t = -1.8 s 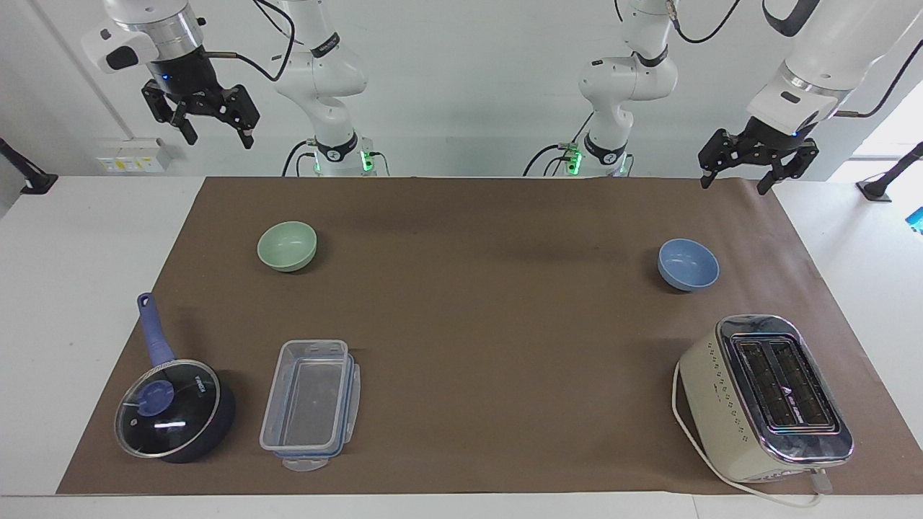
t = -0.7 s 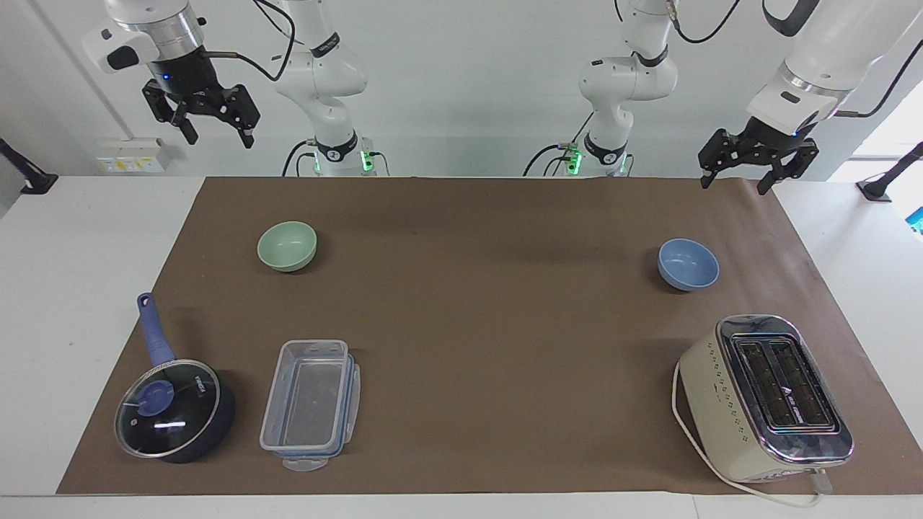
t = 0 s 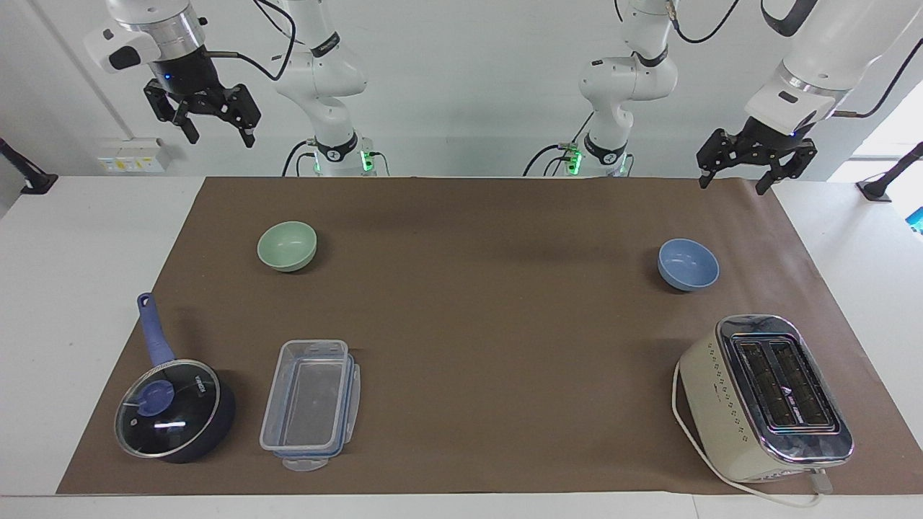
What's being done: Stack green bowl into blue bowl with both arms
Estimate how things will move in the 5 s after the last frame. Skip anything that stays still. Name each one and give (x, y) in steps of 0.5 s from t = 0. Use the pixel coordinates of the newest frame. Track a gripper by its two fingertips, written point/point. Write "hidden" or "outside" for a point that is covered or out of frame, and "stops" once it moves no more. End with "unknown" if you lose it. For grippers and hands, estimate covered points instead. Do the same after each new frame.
robot's left gripper: (705, 185)/(758, 191) (705, 185)/(758, 191) (704, 185)/(756, 191) (703, 185)/(755, 191) (724, 196)/(775, 201) (737, 227)/(783, 231) (728, 245)/(770, 251) (699, 255)/(735, 260) (697, 259)/(715, 261) (704, 260)/(705, 260) (706, 259)/(707, 259)

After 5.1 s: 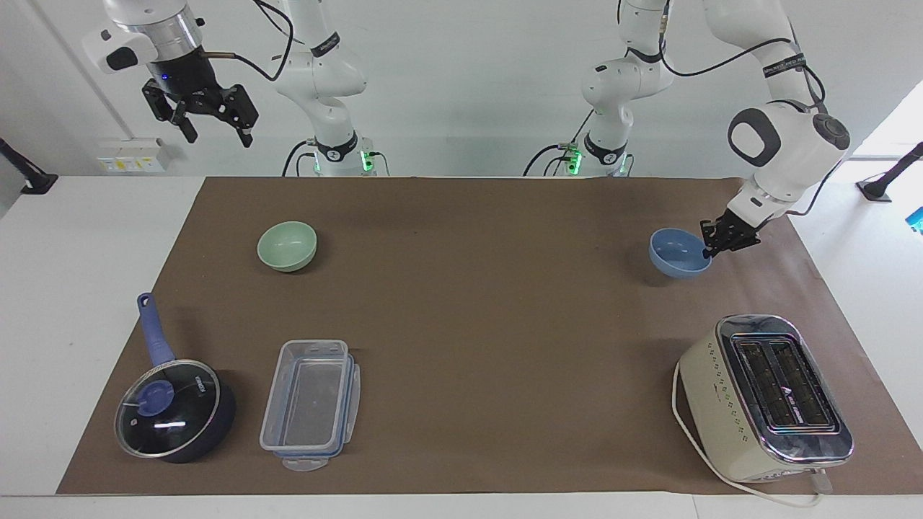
blue bowl: (679, 254) (658, 242) (619, 248) (523, 259) (481, 261) stops
robot's left gripper: (708, 258)/(709, 258) (684, 247)/(686, 247) (604, 257)/(606, 257) (526, 270)/(528, 270) (504, 261)/(506, 261) (492, 257)/(518, 259) (550, 232)/(593, 235) (634, 215)/(684, 219) (700, 199)/(753, 202) stops

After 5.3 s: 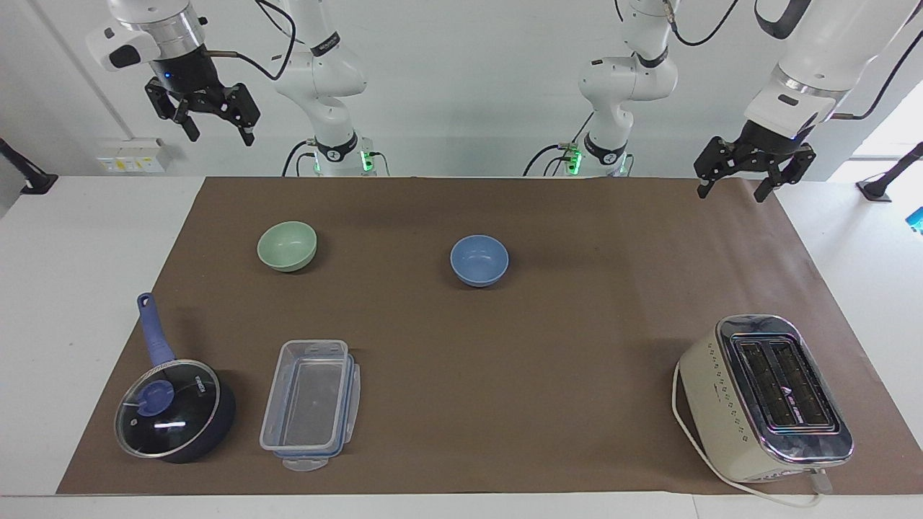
green bowl: (287, 247) (287, 247) (287, 247) (287, 247) (287, 247) (287, 247) (287, 247) (287, 247) (289, 247) (293, 247) (332, 245)
robot's right gripper: (198, 138)/(249, 143) (198, 138)/(249, 143) (198, 138)/(249, 143) (198, 138)/(249, 143) (198, 138)/(249, 143) (205, 154)/(254, 159) (238, 234)/(280, 235) (248, 254)/(286, 252) (262, 256)/(279, 255) (266, 249)/(269, 249) (294, 249)/(296, 249)

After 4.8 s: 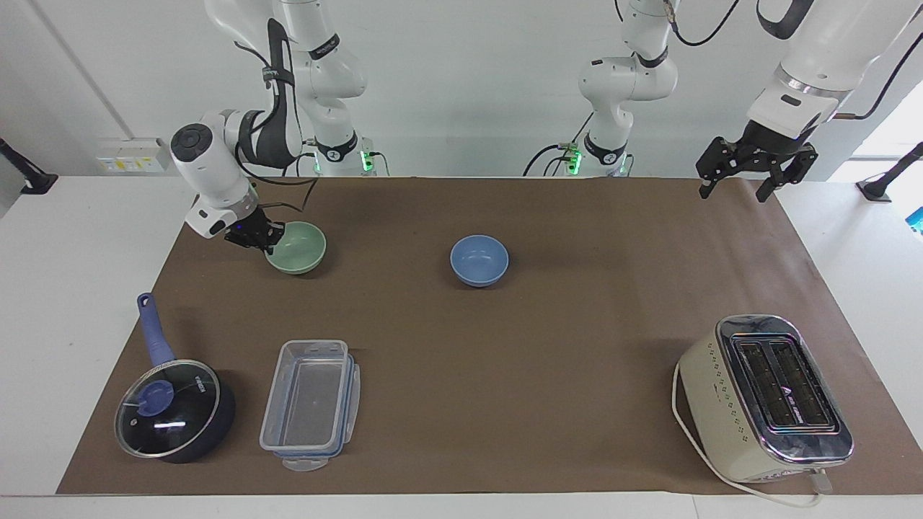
green bowl: (296, 248) (375, 242) (451, 244) (483, 248) (485, 248) (482, 251) stops
robot's right gripper: (275, 247)/(277, 247) (335, 250)/(337, 250) (433, 249)/(436, 248) (451, 255)/(453, 255) (456, 253)/(459, 253) (454, 256)/(456, 255) (444, 257)/(463, 255) (386, 261)/(429, 260) (332, 225)/(381, 230) (296, 182)/(346, 191) (216, 151)/(260, 165)

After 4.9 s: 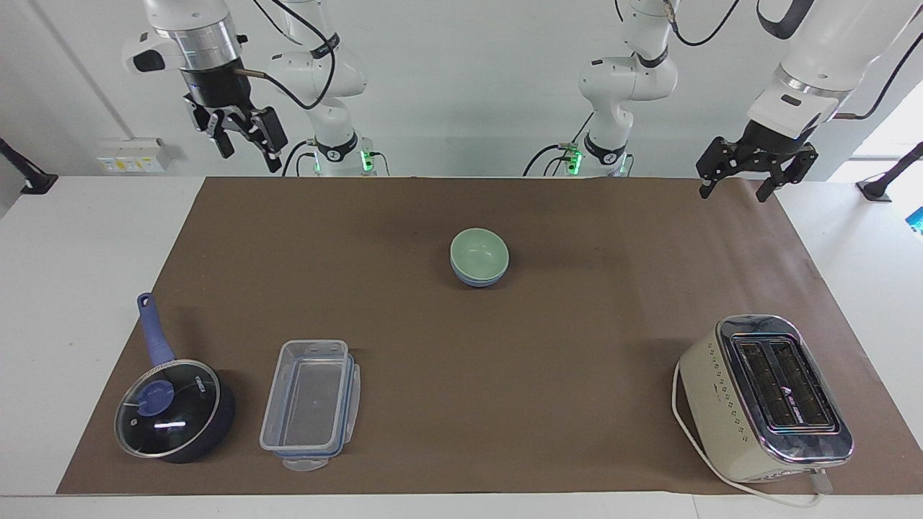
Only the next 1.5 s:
robot's right gripper: (228, 155)/(272, 168) (199, 153)/(247, 160) (205, 149)/(254, 155) (208, 149)/(257, 155)

